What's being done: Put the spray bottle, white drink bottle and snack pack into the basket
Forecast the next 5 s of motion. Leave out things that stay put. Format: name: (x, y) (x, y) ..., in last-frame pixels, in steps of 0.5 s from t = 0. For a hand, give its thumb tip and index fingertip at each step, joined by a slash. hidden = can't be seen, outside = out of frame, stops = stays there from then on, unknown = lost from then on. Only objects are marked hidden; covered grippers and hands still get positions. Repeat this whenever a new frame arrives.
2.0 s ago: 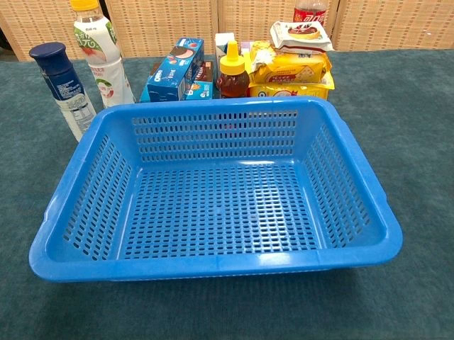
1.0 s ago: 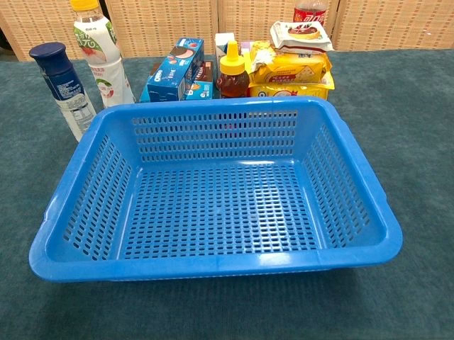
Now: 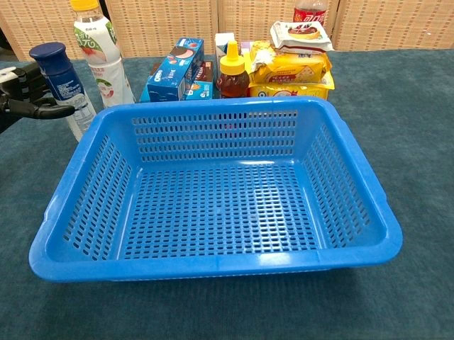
white and navy bottle: (69, 93) (57, 79) (24, 44) (65, 27) (211, 76) (261, 139) (262, 195) (233, 209) stops
left robot hand: (73, 110)/(58, 62) (56, 77)/(62, 51) (14, 31)/(27, 12) (57, 9)/(83, 1) (206, 87)/(229, 37) (255, 139)/(280, 87) (249, 127)/(286, 65) outside outside (79, 47)/(60, 14) (110, 44)/(86, 14)

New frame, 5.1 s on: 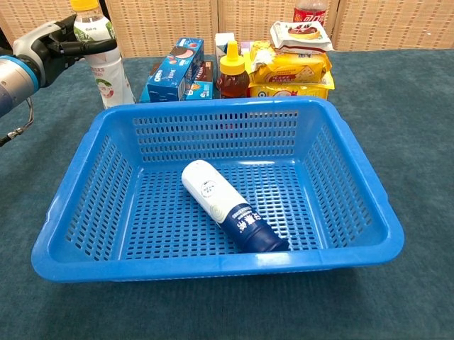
white and navy bottle: (233, 209) (233, 209) (233, 209) (233, 209) (233, 210) (244, 207) (270, 197) (275, 200) (265, 202) (277, 189) (277, 189)
white drink bottle with yellow cap: (105, 58) (111, 58) (87, 30) (99, 8) (160, 49) (219, 101) (227, 84) (180, 129) (203, 159) (212, 231) (211, 234)
left robot hand: (116, 43)/(91, 14) (123, 49)/(110, 30) (97, 17)/(82, 0) outside outside (232, 124)/(239, 57) (235, 111)/(238, 37) (177, 116)/(218, 23) outside outside outside

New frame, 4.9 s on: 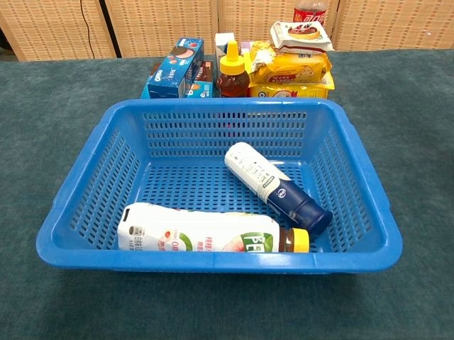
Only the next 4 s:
white snack pack: (301, 38) (301, 38) (301, 38) (300, 38) (297, 33) (302, 16) (307, 64) (270, 124) (218, 170)
right robot hand: outside (343, 42)/(316, 0) (336, 51)/(308, 6) (318, 56)/(295, 21) (311, 41)/(296, 23) (319, 25)/(299, 8) (334, 73)/(298, 49) (299, 131)/(257, 104) (299, 150)/(233, 86)

